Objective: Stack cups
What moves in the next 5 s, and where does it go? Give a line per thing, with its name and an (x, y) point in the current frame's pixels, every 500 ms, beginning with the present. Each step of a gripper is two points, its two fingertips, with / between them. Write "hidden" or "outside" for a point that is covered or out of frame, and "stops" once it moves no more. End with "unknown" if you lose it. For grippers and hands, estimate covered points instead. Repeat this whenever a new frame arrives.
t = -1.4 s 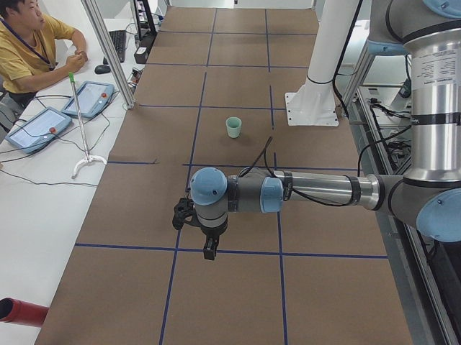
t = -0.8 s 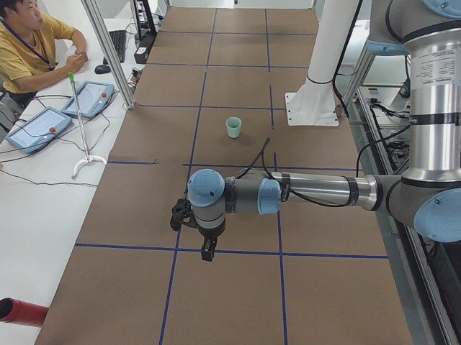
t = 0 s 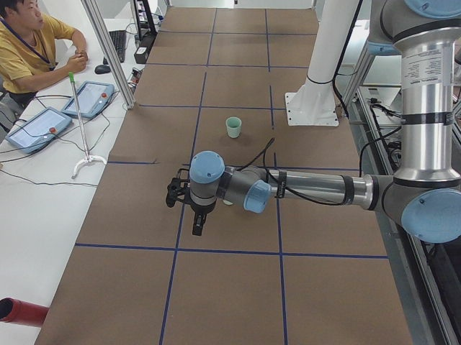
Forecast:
light green cup: (229, 195) (229, 195) (229, 195) (228, 192) (227, 186) (226, 180) (225, 150) (224, 119) (226, 113) (228, 115) (230, 117)
robot's left gripper: (198, 230)/(204, 206) (208, 211)/(210, 190) (217, 207)/(220, 187) (224, 209)/(227, 190) (227, 200)/(227, 198) (224, 177)/(224, 177) (214, 137)/(214, 136) (225, 116)/(225, 116) (229, 118)/(229, 117) (231, 119)/(231, 119) (232, 119)/(232, 119)

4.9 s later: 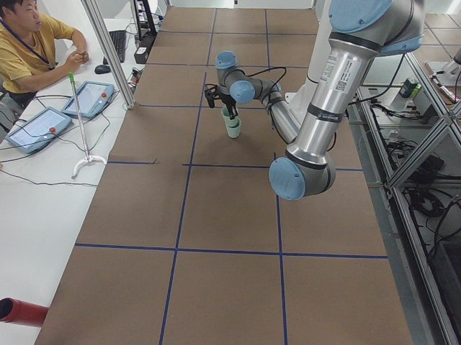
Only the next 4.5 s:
robot's left gripper: (232, 120)/(232, 119) (233, 120)/(233, 119) (234, 122)/(232, 116) (228, 132)/(226, 118) (205, 181)/(211, 164) (208, 251)/(214, 226) (216, 267)/(221, 241) (214, 266)/(220, 239) stops

